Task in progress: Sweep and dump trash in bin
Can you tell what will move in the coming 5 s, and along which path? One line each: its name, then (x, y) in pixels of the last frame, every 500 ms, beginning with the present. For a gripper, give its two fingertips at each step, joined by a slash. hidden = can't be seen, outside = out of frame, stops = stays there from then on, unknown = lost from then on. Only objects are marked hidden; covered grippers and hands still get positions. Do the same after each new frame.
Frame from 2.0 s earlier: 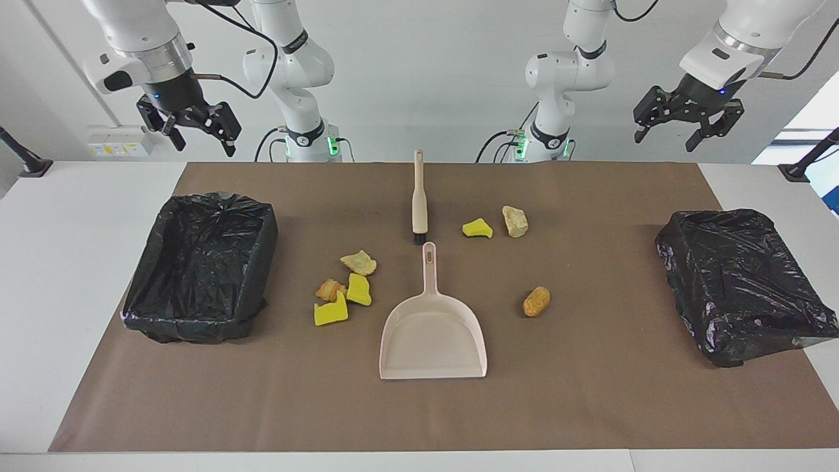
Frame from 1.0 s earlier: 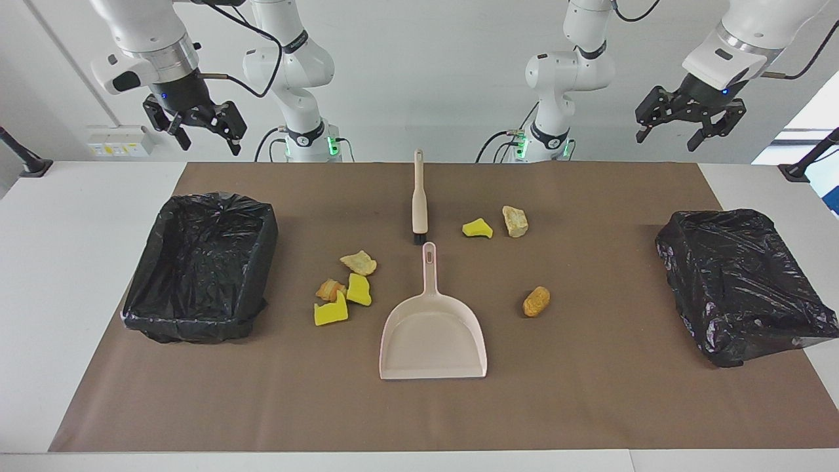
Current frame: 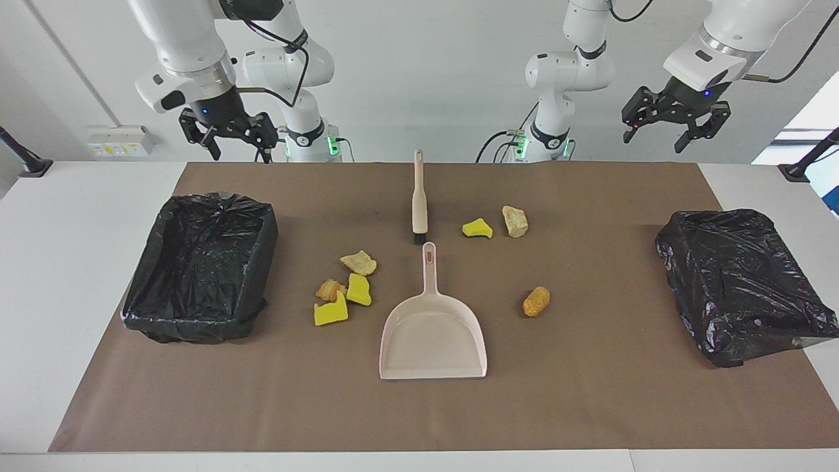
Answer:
pink dustpan: (433, 328) (433, 328) (433, 328) (433, 328) (432, 328) (427, 328) (417, 328) (378, 309) (362, 294) (384, 268) (402, 252)
beige hand brush: (419, 201) (419, 201) (419, 201) hidden hidden hidden hidden (417, 206) (464, 230) (528, 231) (553, 217)
robot's left gripper: (629, 140)/(677, 148) (588, 148)/(634, 157) (518, 166)/(558, 178) (456, 169)/(490, 179) (415, 174)/(445, 181) (412, 177)/(441, 181) (410, 177)/(432, 181) (416, 181)/(424, 182) (457, 200)/(466, 200) (525, 200)/(535, 200) (550, 188)/(559, 186)
robot's right gripper: (221, 158)/(267, 161) (292, 217)/(335, 221) (362, 261)/(402, 263) (402, 270)/(439, 269) (405, 273)/(438, 272) (418, 275)/(430, 274) (407, 273)/(420, 272) (343, 251)/(357, 246) (304, 258)/(314, 248) (327, 244)/(333, 234) (360, 240)/(363, 230)

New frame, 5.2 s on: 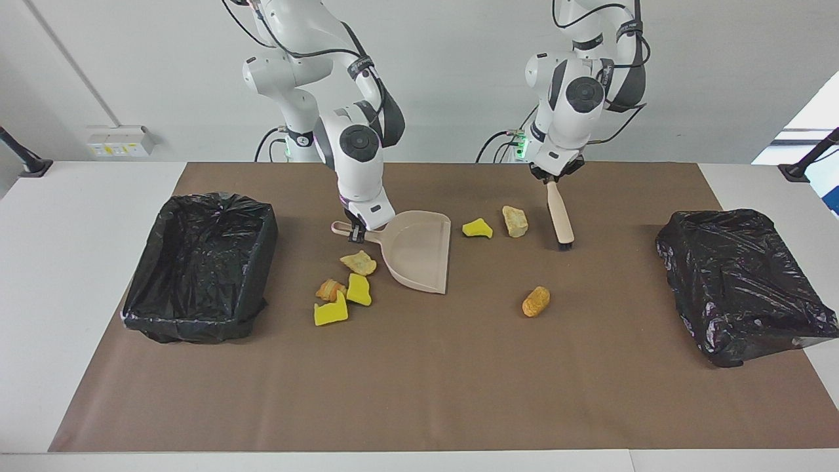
beige hand brush: (558, 211) (529, 205) (495, 216) (454, 222) (436, 213) (494, 252) (571, 300) (574, 305) (514, 282) (460, 253) (461, 243)
small yellow sponge piece: (477, 228) (477, 228) (465, 231) (428, 235) (402, 236) (397, 237) (398, 241) (411, 239) (414, 237) (411, 233) (409, 233)
striped croissant piece: (515, 222) (515, 222) (484, 234) (443, 242) (422, 240) (417, 243) (418, 248) (431, 244) (434, 244) (431, 241) (427, 241)
oval brown bread roll: (536, 302) (536, 302) (536, 302) (536, 302) (536, 302) (536, 302) (536, 302) (536, 302) (497, 286) (433, 263) (408, 255)
robot's left gripper: (546, 183)/(555, 181) (512, 178)/(520, 176) (478, 190)/(486, 188) (440, 194)/(449, 193) (424, 183)/(434, 183) (483, 218)/(493, 219) (569, 264)/(580, 266) (577, 272)/(588, 275) (525, 252)/(534, 256) (466, 220)/(475, 224) (448, 211)/(457, 214)

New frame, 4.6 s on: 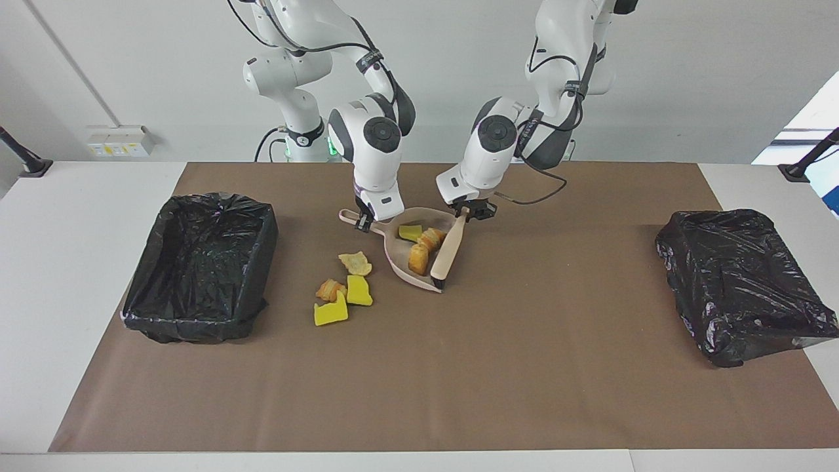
pink dustpan: (414, 245) (414, 245) (379, 242) (327, 238) (226, 234) (146, 233) (122, 232) (119, 229) (166, 229) (274, 244) (371, 272)
beige hand brush: (448, 246) (464, 241) (469, 222) (468, 197) (466, 187) stops
small yellow sponge piece: (410, 232) (408, 233) (372, 229) (321, 222) (222, 216) (149, 218) (152, 224) (173, 244) hidden hidden (182, 254)
striped croissant piece: (430, 240) (426, 241) (389, 238) (337, 233) (236, 230) (188, 241) (219, 253) (227, 254) hidden hidden (227, 254)
oval brown bread roll: (418, 258) (404, 254) (361, 250) (303, 246) (197, 241) (121, 239) (123, 240) (160, 262) (178, 274) stops
robot's left gripper: (456, 216)/(465, 219) (456, 211)/(466, 213) (483, 191)/(493, 191) (466, 169)/(474, 168) (454, 166)/(463, 165) (456, 173)/(471, 172) (478, 189)/(513, 191) (542, 176)/(585, 182) (584, 151)/(633, 158) (598, 151)/(647, 157) (624, 154)/(673, 158)
robot's right gripper: (365, 231)/(369, 221) (365, 231)/(369, 221) (359, 232)/(364, 222) (289, 217)/(297, 207) (150, 202)/(160, 192) (61, 204)/(73, 194) (43, 208)/(52, 196) (37, 208)/(44, 196) (60, 172)/(71, 160) (231, 188)/(246, 183) (358, 214)/(371, 214)

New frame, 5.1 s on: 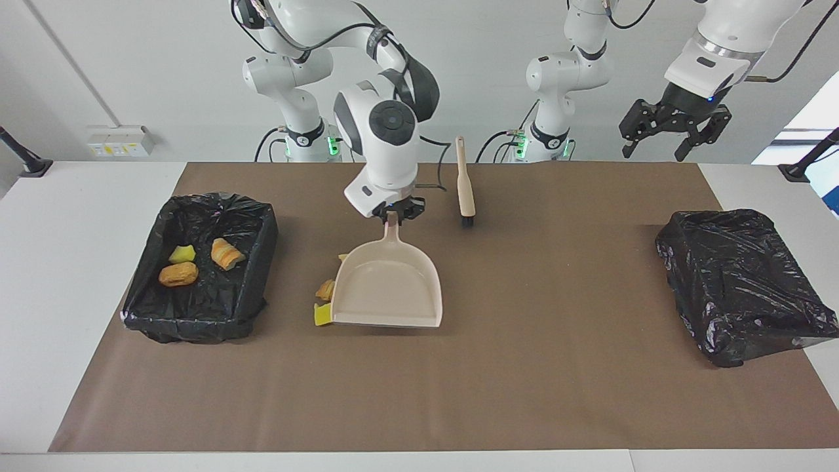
pink dustpan: (388, 279) (462, 307) (471, 309) (471, 309) (471, 309) (471, 309) (471, 309) (471, 309) (471, 309) (471, 309) (480, 299)
beige hand brush: (465, 185) hidden hidden hidden (465, 185) (465, 185) (465, 185) (463, 187) (451, 191) (403, 194) (335, 232)
robot's left gripper: (629, 154)/(678, 157) (638, 151)/(688, 156) (639, 150)/(689, 156) (641, 150)/(691, 155) (639, 150)/(689, 155) (580, 179)/(629, 187) (498, 226)/(539, 235) (462, 257)/(498, 265) (455, 262)/(490, 270) (462, 269)/(477, 272) (484, 254)/(497, 257)
robot's right gripper: (383, 221)/(396, 222) (455, 253)/(468, 253) (464, 257)/(478, 258) (447, 213)/(483, 214) (440, 159)/(474, 158) (438, 152)/(468, 151) (443, 152)/(471, 151) (453, 157)/(466, 156) (450, 164)/(458, 164) (399, 153)/(409, 154) (325, 190)/(335, 191)

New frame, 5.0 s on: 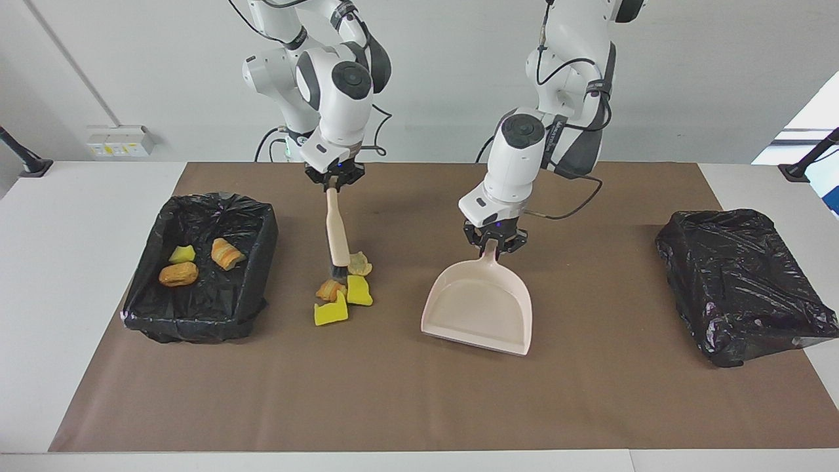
pink dustpan: (478, 300) (512, 271) (497, 259) (478, 257) (473, 252) (473, 248) (472, 246) (472, 247) (473, 253) stops
beige hand brush: (337, 231) (298, 262) (324, 270) (367, 256) (388, 232) (360, 228) (413, 226) (429, 218) (356, 241) (372, 267) (424, 247)
pale flat bread piece: (355, 264) (355, 264) (358, 263) (382, 253) (412, 240) (416, 240) (432, 242) (446, 246) (444, 249) (444, 249) (456, 246)
small orange croissant piece: (330, 291) (331, 291) (341, 290) (383, 276) (415, 261) (417, 262) (426, 263) (424, 259) (420, 261) (419, 262) (438, 245)
square yellow sponge piece: (359, 290) (359, 290) (365, 291) (400, 287) (426, 290) (426, 290) (426, 290) (426, 290) (426, 290) (426, 290) (461, 277)
notched yellow sponge piece: (332, 311) (332, 311) (342, 314) (383, 298) (393, 300) (388, 299) (388, 299) (388, 299) (388, 299) (392, 299) (445, 280)
robot's left gripper: (482, 255)/(495, 258) (534, 225)/(547, 231) (537, 226)/(545, 236) (514, 232)/(520, 242) (509, 231)/(513, 241) stops
robot's right gripper: (327, 189)/(338, 189) (281, 222)/(292, 222) (309, 228)/(318, 227) (353, 218)/(362, 216) (376, 193)/(386, 191) (339, 187)/(349, 187) (401, 189)/(410, 188) (425, 173)/(434, 171) (342, 198)/(353, 197) (346, 229)/(356, 226) (397, 211)/(406, 207)

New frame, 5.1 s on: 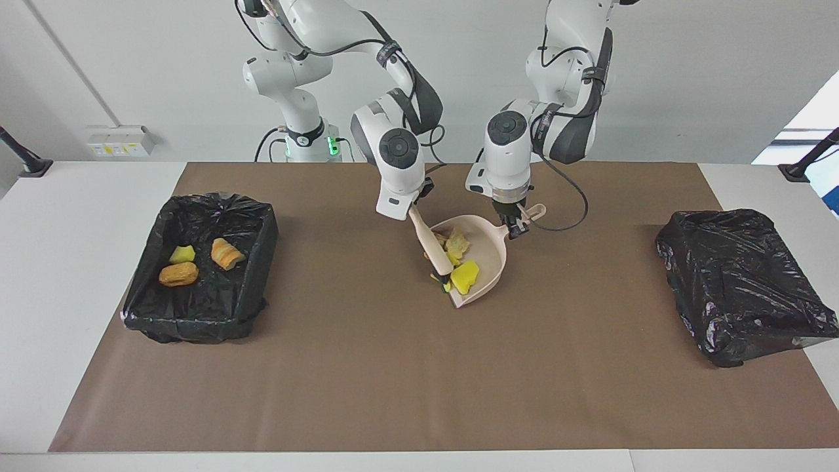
pink dustpan: (473, 254) (473, 254) (473, 257) (473, 257) (473, 257) (473, 256) (474, 255) (475, 253) (482, 253) (515, 258) (617, 260)
beige hand brush: (430, 244) (442, 227) (419, 222) (411, 227) (398, 242) (430, 232) (427, 224) (411, 209) (411, 200) (417, 191) (418, 198)
pale flat bread piece: (458, 245) (469, 236) (469, 237) (469, 239) (470, 239) (475, 239) (476, 237) (478, 235) (485, 236) (519, 241) (616, 244)
small orange croissant piece: (440, 243) (447, 246) (447, 244) (447, 244) (449, 245) (462, 249) (463, 250) (463, 249) (469, 250) (502, 254) (603, 254)
square yellow sponge piece: (465, 275) (481, 273) (481, 274) (481, 274) (482, 274) (484, 274) (484, 274) (482, 272) (488, 273) (522, 280) (629, 283)
notched yellow sponge piece: (451, 278) (466, 261) (423, 270) (421, 270) (426, 269) (454, 264) (455, 259) (447, 258) (451, 258) (484, 261) (586, 261)
robot's left gripper: (507, 229)/(513, 238) (507, 229)/(513, 238) (507, 230)/(513, 240) (507, 231)/(513, 240) (507, 231)/(513, 240) (508, 231)/(513, 240) (508, 231)/(513, 240) (511, 231)/(515, 241) (513, 232)/(517, 242) (558, 242)/(563, 253) (681, 239)/(689, 250)
robot's right gripper: (402, 207)/(411, 204) (418, 189)/(427, 185) (403, 178)/(413, 176) (389, 188)/(398, 186) (375, 210)/(384, 209) (418, 193)/(427, 191) (413, 185)/(422, 183) (402, 171)/(411, 171) (407, 161)/(416, 161) (413, 155)/(422, 155) (413, 164)/(421, 164)

